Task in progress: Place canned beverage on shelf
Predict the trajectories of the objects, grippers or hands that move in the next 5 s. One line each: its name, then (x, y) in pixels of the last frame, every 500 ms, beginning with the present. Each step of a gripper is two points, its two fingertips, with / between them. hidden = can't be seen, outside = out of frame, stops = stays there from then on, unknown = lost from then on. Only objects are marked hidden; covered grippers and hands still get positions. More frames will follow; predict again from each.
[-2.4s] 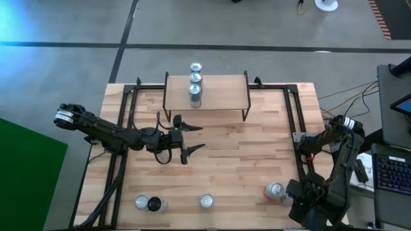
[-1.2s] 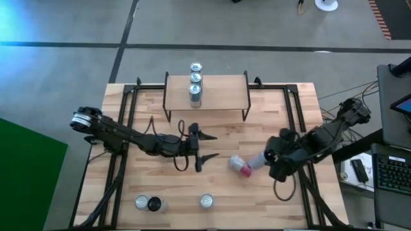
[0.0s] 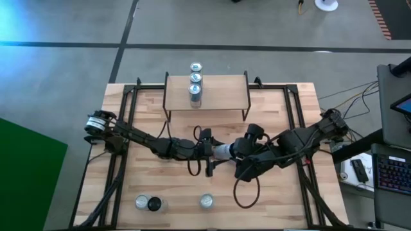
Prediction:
pink and silver can: (245, 158) (245, 157) (245, 154) stops
tall silver can with black top: (225, 151) (226, 150) (220, 146) (219, 146) (219, 146) (220, 144) (224, 130) (224, 98) (213, 78) (211, 76) (210, 75)
robot's left gripper: (229, 146)/(230, 159) (229, 145)/(230, 157) (225, 144)/(225, 156) (227, 144)/(226, 156) (227, 142)/(226, 154) (227, 143)/(226, 156) (219, 131)/(222, 144) (192, 116)/(198, 128) (188, 109)/(195, 119) (187, 106)/(194, 116) (186, 104)/(194, 114)
robot's right gripper: (232, 156)/(236, 144) (238, 151)/(243, 135) (239, 159)/(246, 141) (231, 154)/(230, 135) (219, 156)/(219, 138) (215, 153)/(215, 140) (219, 134)/(222, 122) (220, 96)/(223, 86) (208, 75)/(211, 67) (206, 70)/(208, 62) (205, 72)/(208, 62)

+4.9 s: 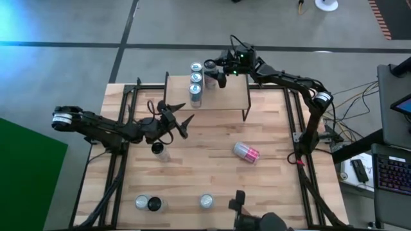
robot's left gripper: (186, 104)/(194, 114) (183, 102)/(192, 112) (182, 103)/(191, 113) (188, 109)/(195, 121) (191, 121)/(197, 132) (182, 139)/(187, 149) (177, 144)/(185, 156) (161, 141)/(170, 151) (154, 140)/(165, 149) (157, 142)/(168, 151) (156, 141)/(166, 152)
robot's right gripper: (206, 72)/(208, 63) (209, 70)/(211, 59) (228, 85)/(231, 73) (238, 112)/(241, 100) (239, 136)/(239, 122) (230, 151)/(227, 137) (226, 147)/(225, 134) stops

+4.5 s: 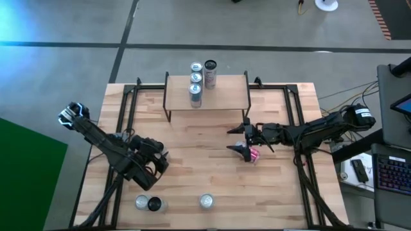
tall silver can with black top: (161, 152) (161, 152) (160, 150) (165, 150) (180, 146) (200, 148) (210, 152) (215, 151) (219, 142) (217, 107) (215, 96)
robot's left gripper: (157, 142)/(168, 151) (156, 141)/(167, 152) (149, 140)/(161, 150) (159, 141)/(167, 149) (178, 137)/(185, 148) (197, 138)/(202, 149) (209, 143)/(212, 155) (214, 144)/(217, 157) (194, 132)/(199, 145) (185, 131)/(191, 143) (186, 134)/(191, 145)
robot's right gripper: (226, 146)/(227, 133) (226, 147)/(227, 134) (226, 147)/(227, 134) (226, 146)/(226, 133) (221, 150)/(221, 137) (211, 159)/(211, 145) (208, 159)/(208, 144) (209, 156)/(209, 146) (212, 151)/(213, 140) (211, 112)/(212, 101) (204, 93)/(206, 83)

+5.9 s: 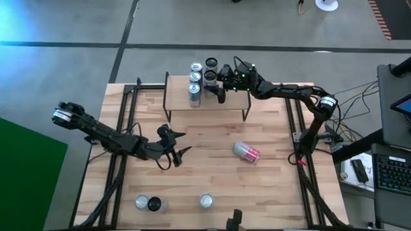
tall silver can with black top: (157, 205) (157, 205) (157, 205) (157, 205) (157, 205) (157, 205) (157, 205) (157, 204) (157, 198) (158, 191) (158, 189)
robot's left gripper: (186, 134)/(191, 146) (185, 132)/(191, 143) (185, 132)/(191, 143) (182, 131)/(189, 142) (180, 140)/(185, 153) (174, 173)/(178, 189) (164, 197)/(168, 213) (151, 197)/(160, 212) (148, 187)/(158, 201) (153, 182)/(161, 192) (154, 179)/(163, 190)
robot's right gripper: (205, 86)/(207, 78) (206, 86)/(209, 75) (210, 88)/(214, 77) (221, 87)/(227, 78) (230, 110)/(235, 100) (234, 133)/(235, 122) (228, 139)/(230, 128) (226, 140)/(227, 128) (226, 141)/(228, 130) stops

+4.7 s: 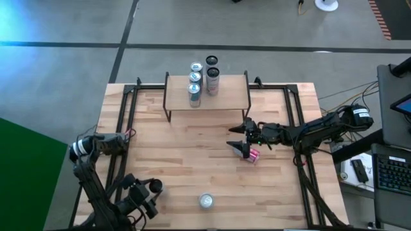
tall silver can with black top: (158, 189) (159, 188) (159, 186) (169, 170) (184, 164) (204, 165) (214, 165) (214, 161) (213, 136) (213, 107) (210, 94)
robot's left gripper: (154, 180)/(161, 190) (153, 177)/(165, 190) (156, 177)/(164, 186) (163, 160)/(171, 171) (190, 153)/(195, 167) (210, 154)/(211, 169) (218, 159)/(216, 173) (217, 148)/(217, 165) (196, 129)/(203, 145) (183, 122)/(190, 137) (181, 120)/(189, 134)
robot's right gripper: (226, 142)/(228, 131) (226, 143)/(228, 131) (226, 143)/(228, 132) (227, 155)/(226, 142) (226, 165)/(223, 151) (215, 171)/(212, 156) (211, 173)/(208, 160) (210, 170)/(208, 158) (207, 144)/(208, 134) (210, 102)/(213, 93) (205, 97)/(209, 88)

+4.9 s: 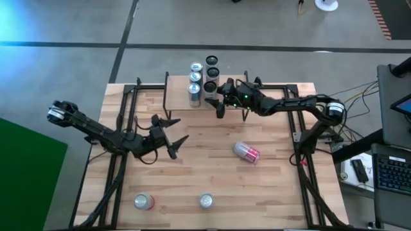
pink and silver can: (247, 151) (247, 151) (247, 151) (247, 151) (247, 151) (247, 151) (247, 151) (246, 152) (240, 158) (229, 173) (225, 176)
robot's right gripper: (206, 97)/(209, 89) (205, 97)/(209, 87) (206, 97)/(210, 88) (208, 98)/(213, 88) (213, 99)/(218, 88) (230, 113)/(234, 101) (240, 150)/(246, 139) (248, 153)/(254, 144) (243, 161)/(247, 153) (231, 170)/(236, 156) (221, 185)/(226, 170)

